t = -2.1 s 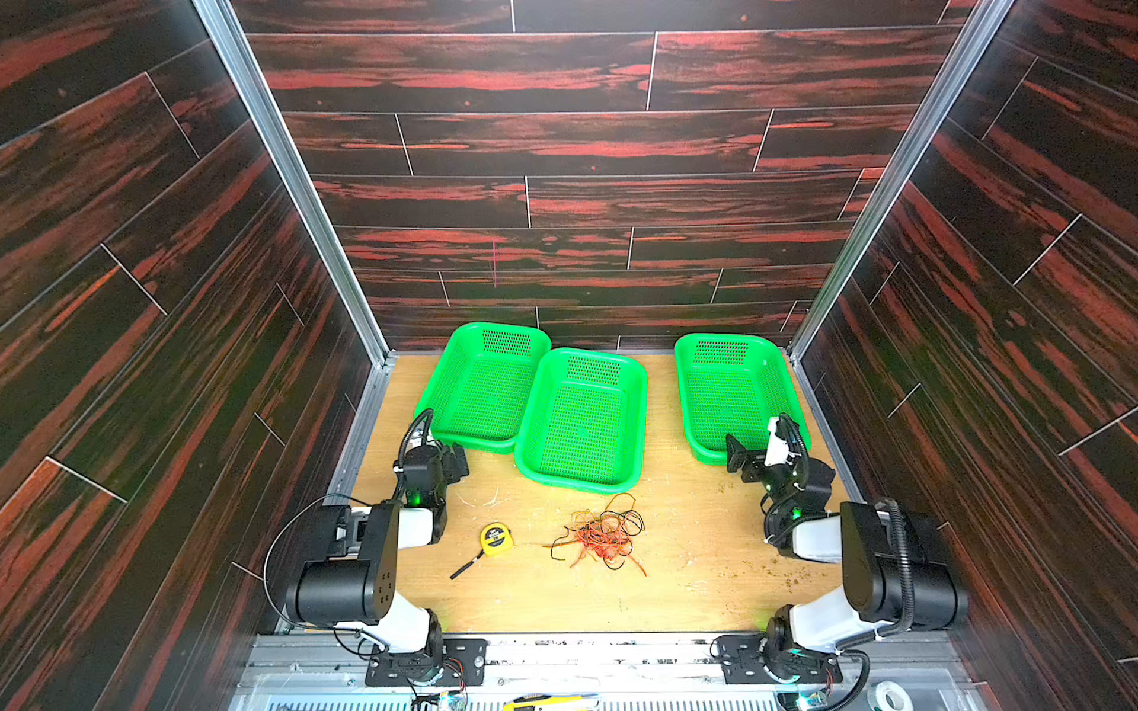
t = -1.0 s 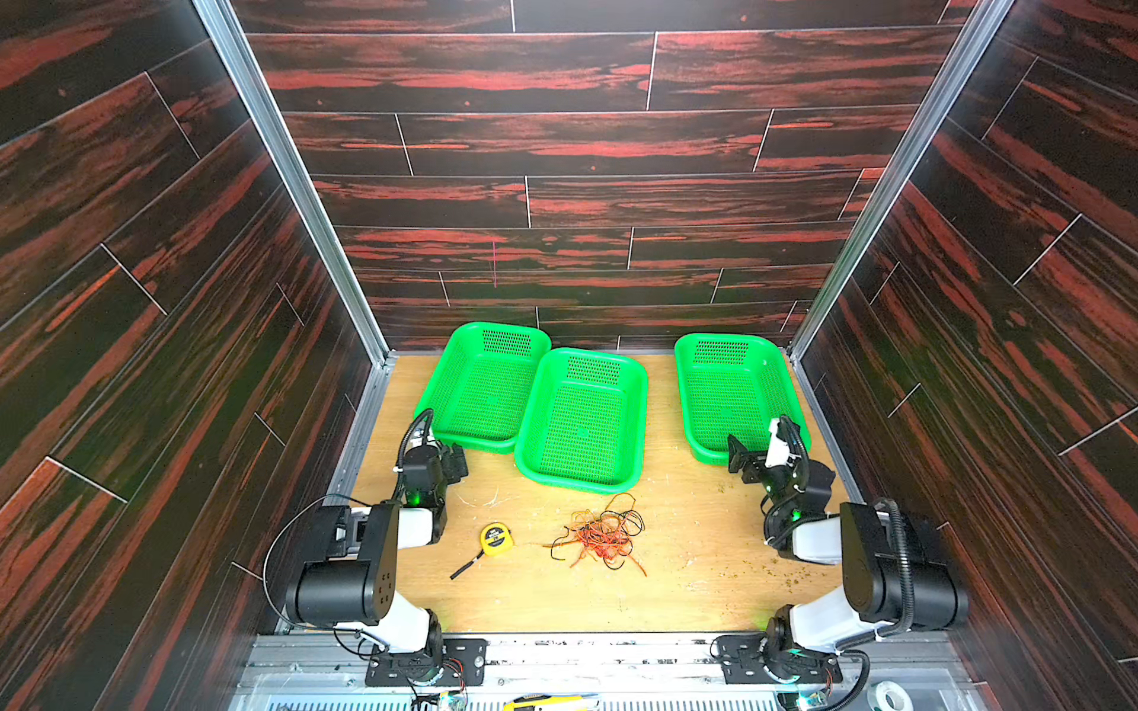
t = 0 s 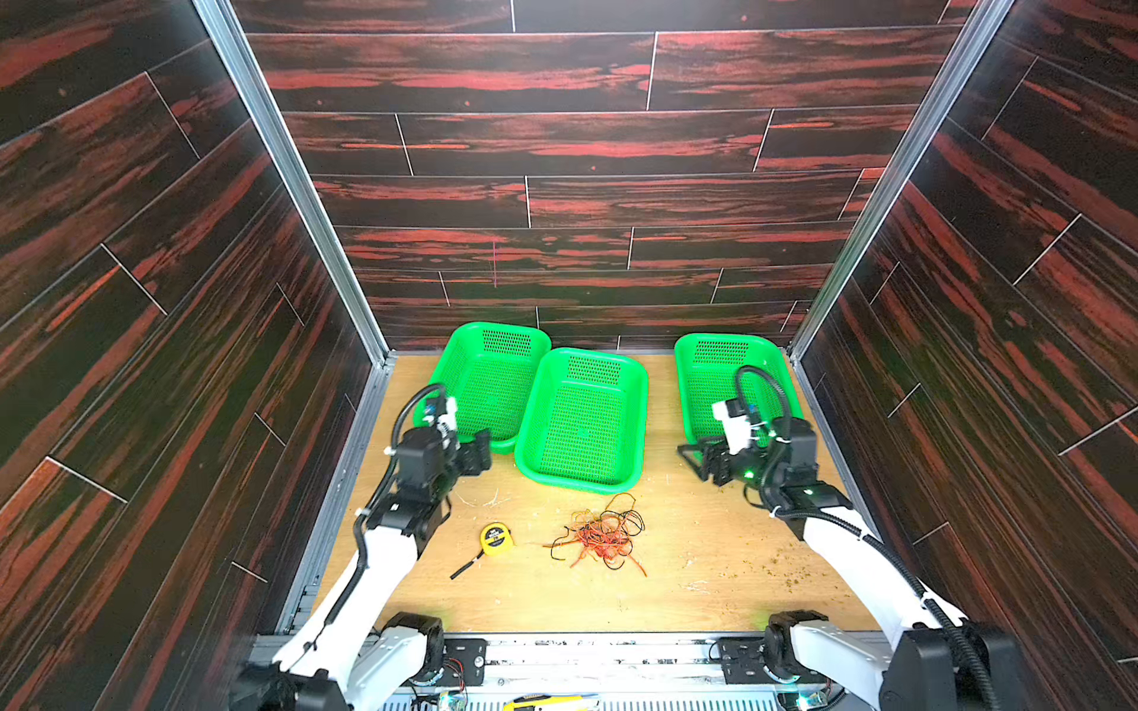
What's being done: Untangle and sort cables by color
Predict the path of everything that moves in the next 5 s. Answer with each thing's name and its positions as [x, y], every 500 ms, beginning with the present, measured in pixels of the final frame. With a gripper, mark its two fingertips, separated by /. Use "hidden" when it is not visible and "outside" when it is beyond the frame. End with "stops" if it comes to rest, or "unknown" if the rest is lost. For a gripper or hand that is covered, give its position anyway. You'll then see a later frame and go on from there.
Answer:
black cable: [615, 523] [615, 523] [618, 520] [625, 514] [631, 508] [644, 487] [655, 470] [663, 462] stops
black cable: [610, 540] [610, 540] [610, 540] [610, 540] [610, 540] [614, 536] [627, 526] [638, 519] stops
orange and red cable bundle: [601, 539] [601, 539] [601, 539] [602, 539] [603, 539] [610, 536] [624, 529] [636, 523] stops
robot's left gripper: [451, 435]/[488, 432] [504, 411]/[538, 419] [526, 391]/[559, 404] [538, 389]/[570, 404] [585, 394]/[613, 414] [606, 439]/[633, 455] [622, 440]/[648, 462] [629, 440]/[654, 463] [643, 452]/[668, 478] [645, 449]/[670, 478] [665, 461]/[667, 464]
robot's right gripper: [678, 448]/[698, 441] [637, 505]/[650, 494] [633, 523]/[645, 515] [639, 514]/[640, 514] [655, 482]/[656, 482] [669, 441]/[670, 440] [681, 423]/[682, 422] stops

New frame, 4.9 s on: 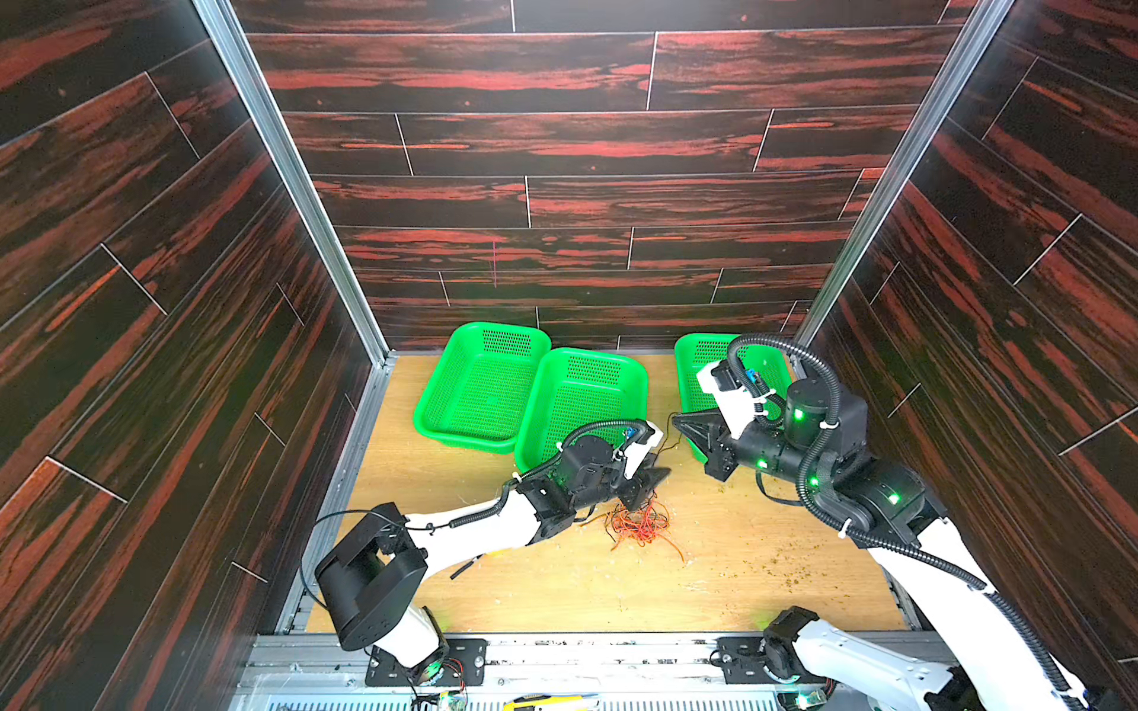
black cable: [665, 455] [665, 459] [664, 458] [663, 436] [671, 415] [682, 403] [686, 395] [680, 403] [671, 416] stops
black cable: [642, 519] [648, 511] [650, 501] [640, 480] [641, 467] [652, 480] [654, 482] [660, 487] [665, 494] [660, 495] [669, 503]
orange and red cable bundle: [640, 523] [646, 514] [648, 503] [638, 483] [637, 471] [645, 489] [648, 490] [650, 493] [646, 501] stops
robot's left gripper: [658, 459]/[671, 472] [669, 448]/[671, 449] [667, 429]/[668, 430] [658, 398]/[659, 399] [669, 381]/[671, 382] [682, 382]/[683, 383] [685, 369]/[686, 370] [680, 375]/[682, 376] [666, 385]/[668, 386] stops
robot's right gripper: [673, 420]/[674, 419] [686, 441]/[715, 420] [680, 474]/[713, 454] [696, 477]/[730, 454] [656, 483]/[673, 466] [642, 459]/[654, 447] [656, 464]/[660, 461] [666, 452]/[667, 451] [682, 432]/[682, 431] [646, 479]/[663, 461] [649, 458]/[650, 457]

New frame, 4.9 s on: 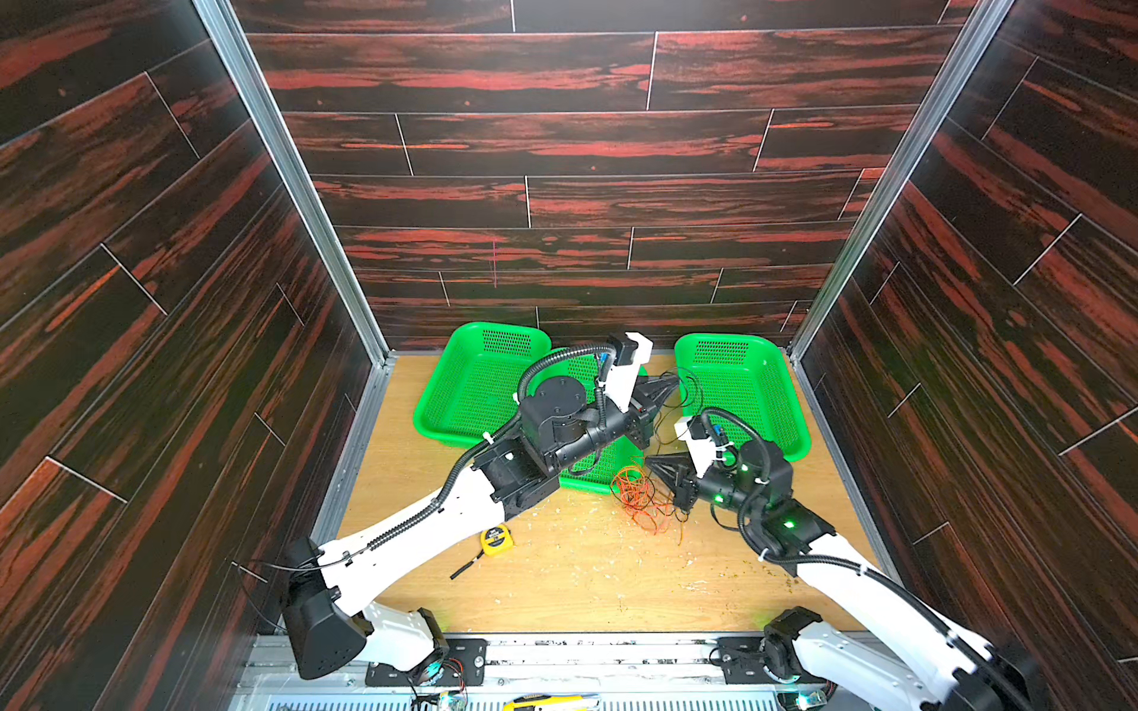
black cable: [676, 409] [664, 434] [665, 434] [672, 432] [678, 445] [679, 456] [666, 440] [671, 449] [668, 447] [665, 444] [663, 423]
black cable: [670, 499] [664, 515] [668, 520] [668, 513] [666, 509] [665, 510] [645, 514] [645, 529] [649, 532] stops
orange and red cable bundle: [640, 494] [641, 516] [652, 526] [653, 526] [649, 524] [647, 523] [628, 519] [622, 525] [630, 531] [638, 537] [638, 537]
robot's left gripper: [676, 380]/[678, 381] [636, 393]/[662, 413] [627, 413]/[653, 435] [643, 419]/[667, 447] [666, 423]/[681, 440] [676, 429]/[677, 430] [668, 419]/[669, 421] [674, 425]/[676, 426] [674, 423]/[675, 425] [665, 408]/[666, 410] [660, 390]/[662, 391]
robot's right gripper: [645, 461]/[646, 460] [668, 432]/[668, 431] [679, 420]/[680, 419] [672, 423]/[673, 422] [664, 423]/[665, 423] [672, 424]/[686, 409] [674, 458]/[688, 440] [655, 455]/[658, 441] [663, 451]/[664, 450] [675, 448]/[687, 428] [662, 464]/[671, 441]

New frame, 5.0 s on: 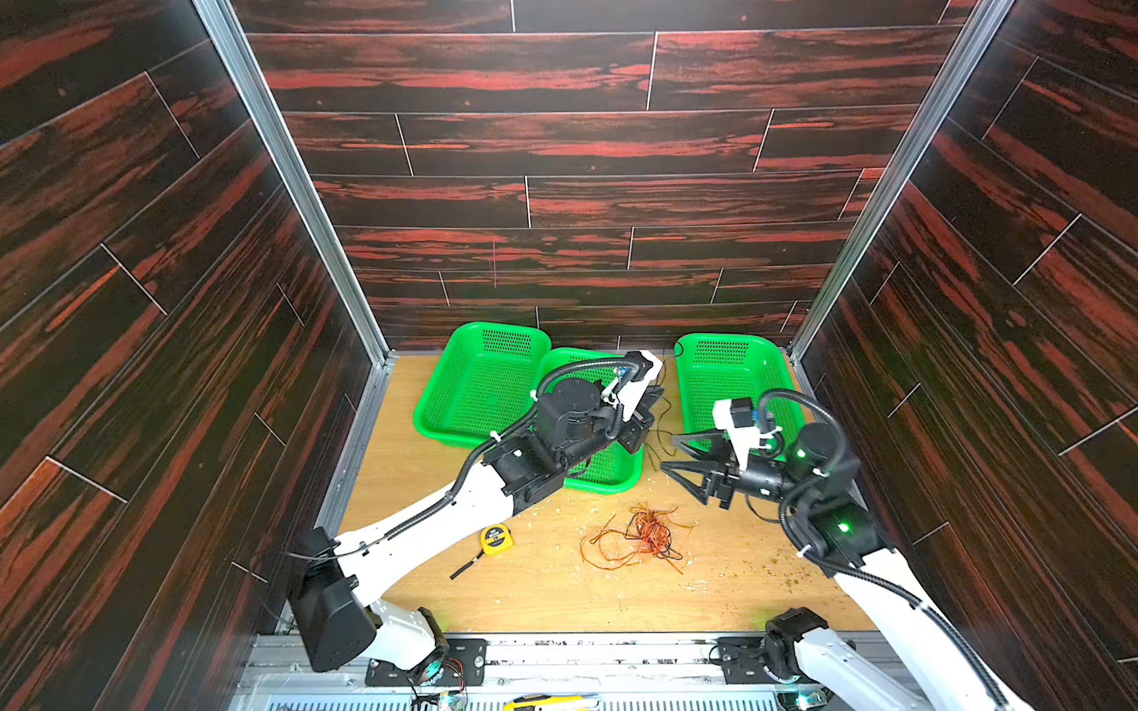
black cable: [663, 423] [658, 413] [664, 401] [672, 388] [703, 383] [749, 398] [732, 405] [715, 412] stops
robot's left gripper: [660, 390]/[662, 391] [657, 382]/[659, 384] [598, 403]/[623, 416] [583, 411]/[614, 428] [587, 412]/[616, 431] [580, 444]/[606, 466] [587, 466]/[609, 489] [637, 487]/[651, 505] [648, 515]/[663, 533] [645, 515]/[658, 529] [650, 520]/[656, 527]
robot's right gripper: [662, 464]/[670, 441] [657, 434]/[658, 433] [697, 372]/[698, 371] [686, 366]/[687, 365] [698, 370]/[699, 370] [750, 371]/[751, 371] [729, 390]/[755, 390] [741, 410]/[771, 412] [739, 425]/[769, 429] [736, 428]/[764, 431] [733, 431]/[760, 434]

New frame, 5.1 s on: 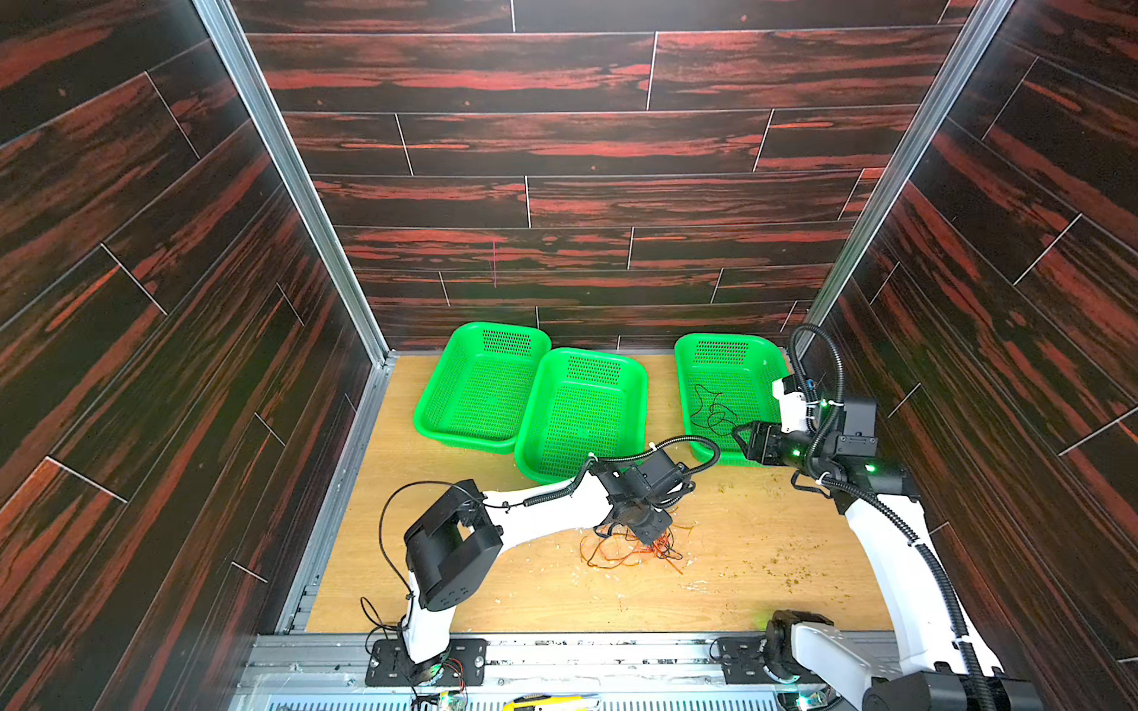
black cable: [654, 535] [653, 535] [647, 529] [640, 524] [637, 515] [633, 507] [634, 509] [636, 511] [637, 509] [639, 503] [640, 498]
orange and red cable bundle: [638, 537] [637, 539] [624, 540] [615, 535] [612, 526] [606, 519] [613, 519] [620, 519] stops
robot's left gripper: [652, 520]/[656, 524] [647, 512]/[648, 513] [644, 483]/[646, 485] [642, 463]/[643, 465] [630, 437]/[631, 439] [626, 427]/[628, 428] [634, 429]/[635, 430] [644, 431]/[645, 433] [593, 414]/[627, 438] [539, 447]/[581, 472] [582, 480]/[613, 508]
robot's right gripper: [733, 431]/[760, 434] [717, 440]/[740, 441] [677, 465]/[689, 453] [645, 491]/[651, 481] [641, 492]/[642, 491] [647, 503]/[659, 501] [648, 475]/[666, 457] [618, 477]/[621, 471] stops

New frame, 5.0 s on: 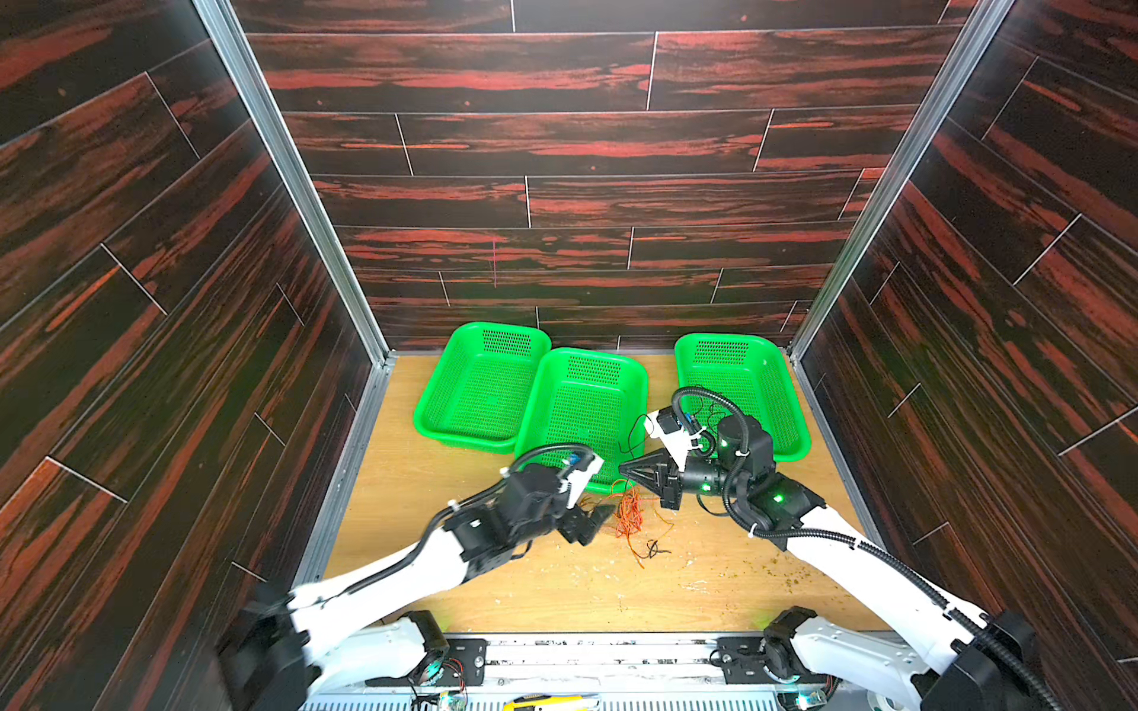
black cable: [640, 498] [638, 499] [635, 496] [658, 470] [673, 460] [675, 458] [697, 440] [717, 434] [720, 419] [693, 435] [688, 427]
orange and red cable bundle: [628, 517] [624, 524] [621, 513] [634, 505] [640, 501] [642, 507] [634, 496] [629, 496] [626, 492] [642, 524] [643, 524]
robot's left gripper: [582, 480]/[613, 508] [598, 477]/[620, 501] [609, 487]/[611, 490] [601, 496]/[602, 497] [601, 496]/[602, 498] [598, 505]/[599, 506] [593, 502]/[595, 503] [584, 504]/[586, 505] [583, 506]/[584, 506] [575, 492]/[593, 509] [627, 445]/[661, 482]
robot's right gripper: [619, 469]/[619, 468] [617, 476]/[617, 475] [618, 473]/[618, 472] [655, 442]/[656, 441] [690, 428]/[691, 428] [693, 423]/[694, 423] [732, 406]/[733, 405] [781, 384]/[782, 383] [796, 357]/[798, 356] [716, 373]/[716, 373] [693, 380]/[694, 380]

